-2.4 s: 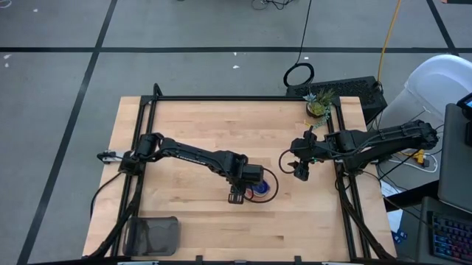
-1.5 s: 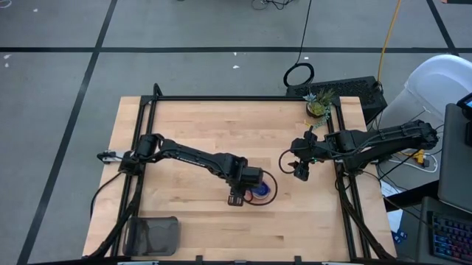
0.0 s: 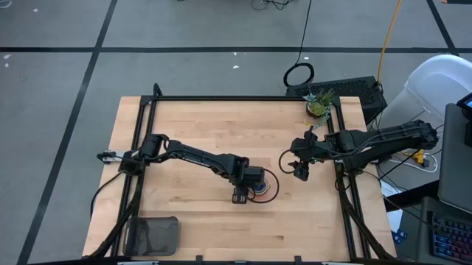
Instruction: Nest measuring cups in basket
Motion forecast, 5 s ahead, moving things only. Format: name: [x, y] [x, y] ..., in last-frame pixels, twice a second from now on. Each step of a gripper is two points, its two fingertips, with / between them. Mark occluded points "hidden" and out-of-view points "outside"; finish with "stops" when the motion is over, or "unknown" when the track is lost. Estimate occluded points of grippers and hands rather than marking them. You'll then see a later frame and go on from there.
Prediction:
blue measuring cup: [256, 185] [260, 183] [264, 183] [263, 183] [262, 183] [259, 184] [255, 185] [251, 185] [235, 183] [216, 181] [204, 182]
beige measuring cup: [257, 186] [262, 184] [265, 185] [264, 185] [262, 185] [259, 185] [255, 186] [251, 187] [235, 184] [217, 183] [206, 184]
red measuring cup: [257, 188] [262, 186] [265, 187] [264, 187] [262, 187] [259, 187] [254, 188] [250, 189] [234, 187] [216, 185] [205, 187]
robot's left gripper: [246, 179]/[245, 190] [247, 180]/[247, 187] [252, 180]/[252, 187] [250, 182]/[249, 189] [249, 182]/[249, 188] [247, 179]/[247, 186] [242, 179]/[242, 186] [236, 180]/[235, 187] [223, 178]/[223, 185] [204, 181]/[204, 188] [193, 183]/[195, 189]

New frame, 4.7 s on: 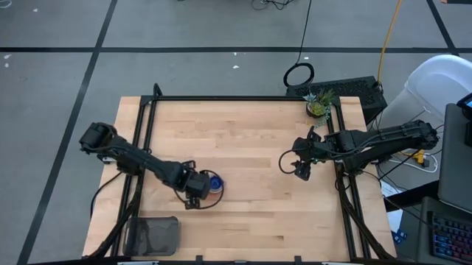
blue measuring cup: [210, 183] [201, 182] [192, 186] [181, 190] [170, 193] [159, 194] [154, 195] [155, 196] [156, 199] [136, 211] [143, 210]
beige measuring cup: [211, 185] [202, 184] [194, 188] [183, 192] [172, 195] [162, 197] [156, 197] [157, 197] [159, 200] [143, 212] [146, 212]
red measuring cup: [211, 187] [201, 187] [194, 191] [184, 195] [173, 198] [164, 199] [159, 199] [159, 199] [159, 201] [146, 213] [146, 213]
robot's left gripper: [198, 183]/[199, 190] [188, 185]/[190, 191] [180, 191]/[182, 197] [172, 195]/[175, 201] [160, 200]/[163, 206] [148, 200]/[151, 206] [143, 202]/[146, 209] [145, 202]/[147, 209] [146, 202]/[147, 209] [134, 210]/[132, 217] [134, 206]/[133, 214]
robot's right gripper: [291, 163]/[295, 153] [291, 163]/[295, 153] [291, 163]/[295, 153] [291, 163]/[295, 153] [291, 163]/[295, 153] [291, 163]/[296, 153] [294, 163]/[300, 153] [301, 162]/[306, 152] [301, 157]/[307, 148] [292, 154]/[300, 147] [289, 156]/[298, 150]

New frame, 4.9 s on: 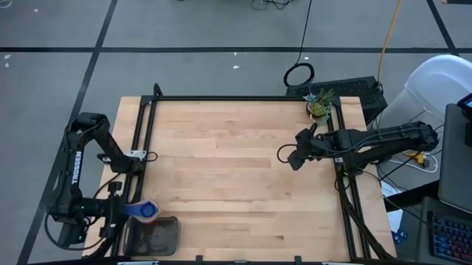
blue measuring cup: [143, 210] [145, 212] [147, 214] [149, 216] [155, 217] [156, 224] [158, 227] [163, 230] [166, 228] [168, 225] [170, 221]
beige measuring cup: [145, 211] [147, 213] [149, 215] [151, 217] [157, 218] [159, 225] [160, 229] [164, 232] [166, 231] [169, 229] [171, 225]
red measuring cup: [146, 213] [148, 215] [150, 217] [152, 219] [158, 220] [162, 227] [163, 231] [166, 233] [167, 233] [170, 231] [172, 229]
robot's left gripper: [133, 207]/[132, 214] [137, 207]/[136, 215] [141, 202]/[139, 209] [143, 208]/[140, 215] [150, 209]/[147, 216] [153, 213]/[149, 220] [155, 218]/[150, 224] [160, 221]/[154, 226] [161, 221]/[156, 227] [162, 220]/[157, 226] [164, 216]/[160, 222]

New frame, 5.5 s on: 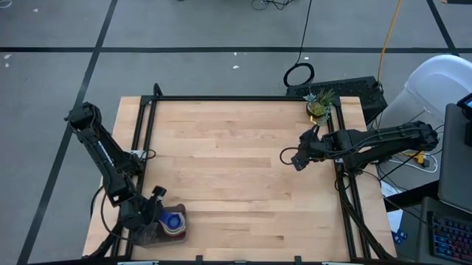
blue measuring cup: [170, 219] [171, 211] [170, 207] [169, 206] [167, 207] [165, 209] stops
beige measuring cup: [171, 224] [172, 214] [172, 210] [171, 209] [169, 210] stops
red measuring cup: [172, 227] [172, 217] [172, 214] stops
dark mesh basket: [159, 226] [161, 213] stops
robot's left gripper: [164, 215]/[160, 221] [163, 202]/[160, 209] [161, 203]/[158, 210] [158, 205]/[156, 212] [156, 209]/[155, 216] [156, 209]/[155, 216] [155, 206]/[153, 221] [153, 208]/[151, 223] [153, 207]/[150, 222] [156, 204]/[153, 219] [158, 196]/[154, 212]

